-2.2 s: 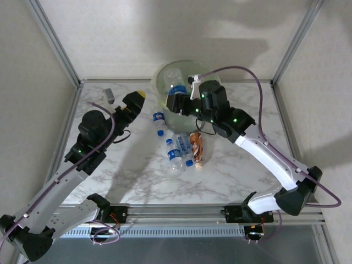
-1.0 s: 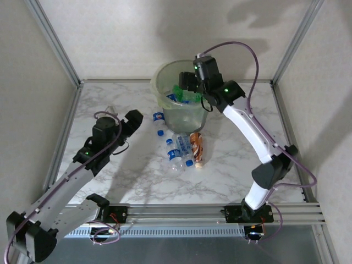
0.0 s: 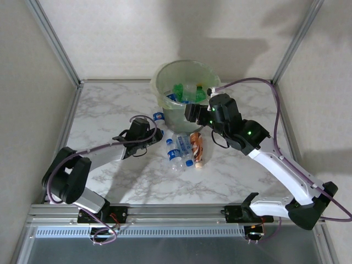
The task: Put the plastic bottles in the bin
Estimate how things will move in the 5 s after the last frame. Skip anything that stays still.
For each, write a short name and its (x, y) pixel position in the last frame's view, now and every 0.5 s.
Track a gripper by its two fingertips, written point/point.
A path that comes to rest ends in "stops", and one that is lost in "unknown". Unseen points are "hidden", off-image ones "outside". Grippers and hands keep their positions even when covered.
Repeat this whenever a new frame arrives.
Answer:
clear Pepsi bottle: (159, 120) (159, 120) (159, 120) (159, 119) (158, 120) (146, 115) (137, 94) (159, 92) (168, 93) stops
robot's left gripper: (150, 138)/(159, 134) (152, 138)/(161, 136) (155, 135)/(163, 133) (155, 133)/(164, 131) (157, 132)/(162, 131) (146, 134)/(150, 133) (140, 111)/(145, 111) (155, 111)/(160, 112) (162, 113)/(167, 114) stops
robot's right gripper: (189, 107)/(206, 109) (189, 108)/(206, 109) (188, 108)/(205, 109) (188, 108)/(205, 109) (188, 108)/(205, 109) (187, 106)/(204, 107) (178, 98)/(197, 99) (188, 87)/(206, 90) (166, 86)/(182, 90) (165, 86)/(180, 90) (168, 75)/(182, 80)

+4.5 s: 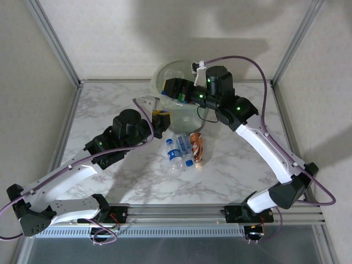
clear Pepsi bottle: (169, 92) (170, 92) (170, 92) (172, 87) (176, 80) (178, 87) stops
robot's left gripper: (164, 112)/(169, 113) (164, 112)/(169, 113) (164, 112)/(169, 113) (148, 106)/(170, 109) (123, 112)/(143, 108) (126, 115)/(145, 109) (133, 123)/(150, 116) (136, 126)/(150, 118) (138, 126)/(150, 119) (140, 129)/(151, 122) (140, 130)/(152, 123)
robot's right gripper: (165, 86)/(180, 90) (168, 75)/(182, 80) (166, 77)/(176, 80) (175, 70)/(184, 74) (180, 55)/(191, 61) (182, 66)/(196, 73) (193, 109)/(210, 110) (195, 143)/(213, 145) (195, 145)/(210, 147) (193, 147)/(208, 148) (195, 147)/(206, 148)

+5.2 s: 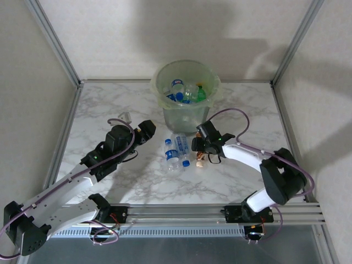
orange-brown bottle: (201, 148) (212, 140) (209, 104) (206, 74) (204, 80) (204, 89) stops
robot's left gripper: (140, 130)/(152, 123) (142, 130)/(154, 123) (142, 130)/(154, 123) (142, 130)/(153, 123) (142, 130)/(154, 123) (144, 132)/(155, 124) (151, 141)/(163, 134) (159, 151)/(173, 146) (163, 154)/(176, 151) (162, 158)/(175, 155) (161, 159)/(171, 157)
robot's right gripper: (196, 145)/(207, 147) (207, 136)/(219, 138) (213, 100)/(227, 102) (201, 68)/(216, 68) (198, 72)/(216, 71) (200, 69)/(218, 69) (192, 109)/(209, 106) (194, 116)/(211, 114) (193, 117)/(210, 116) stops

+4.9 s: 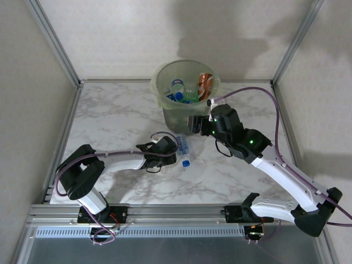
water bottle with dark blue label: (168, 155) (169, 148) (172, 140) (172, 136) (172, 135) (173, 135) (174, 133) (176, 117) (179, 92) (183, 83) (188, 84)
robot's left gripper: (161, 159)/(172, 157) (166, 153)/(176, 152) (169, 143)/(180, 145) (167, 135)/(178, 138) (167, 134)/(177, 137) (167, 134)/(178, 137) (165, 133)/(181, 136) (160, 130)/(181, 133) (134, 121)/(152, 115) (132, 123)/(148, 115) (133, 125)/(149, 117)
robot's right gripper: (192, 118)/(208, 117) (191, 108)/(208, 109) (177, 108)/(192, 108) (169, 112)/(182, 112) (169, 113)/(179, 113) (170, 113)/(176, 113) (173, 113)/(177, 113) (180, 102)/(185, 102) (189, 64)/(195, 65) (191, 56)/(196, 59) (188, 56)/(197, 64)

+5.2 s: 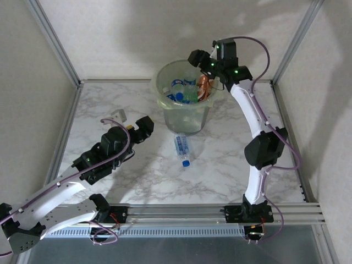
water bottle with pale blue label: (183, 149) (183, 149) (183, 149) (183, 149) (183, 149) (179, 146) (170, 139) (165, 137) (161, 136) (158, 135) (157, 134)
robot's left gripper: (132, 126)/(148, 118) (132, 125)/(148, 117) (132, 128)/(146, 119) (131, 131)/(144, 121) (131, 131)/(144, 121) (131, 132)/(143, 122) (137, 130)/(148, 121) (142, 130)/(153, 121) (148, 127)/(157, 119) (149, 127)/(157, 120) (150, 125)/(157, 120)
robot's right gripper: (190, 59)/(200, 66) (178, 100)/(192, 99) (178, 152)/(196, 149) (177, 156)/(193, 154) (178, 156)/(192, 154) (177, 154)/(187, 152) (168, 148)/(178, 146) (161, 140)/(171, 137) (157, 141)/(167, 137) (154, 144)/(164, 139) (153, 142)/(163, 138)

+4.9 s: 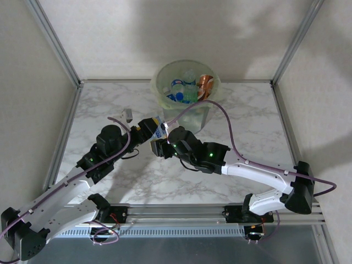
water bottle with pale blue label: (157, 134) (157, 133) (164, 113) (174, 83) (175, 77) (171, 84) stops
robot's left gripper: (150, 126)/(157, 120) (150, 125)/(156, 120) (147, 109)/(153, 104) (168, 58)/(176, 53) (163, 74)/(177, 64) (166, 71)/(178, 63) (174, 71)/(183, 64) (172, 65)/(184, 56) (115, 77)/(133, 68) (90, 139)/(109, 130) (88, 133)/(107, 124)
robot's right gripper: (153, 142)/(163, 138) (154, 142)/(164, 137) (169, 130)/(190, 125) (200, 120)/(221, 122) (208, 119)/(229, 122) (206, 119)/(227, 122) (207, 117)/(228, 119) (206, 112)/(230, 116) (221, 123)/(242, 129) (250, 134)/(268, 146) (251, 131)/(269, 140)

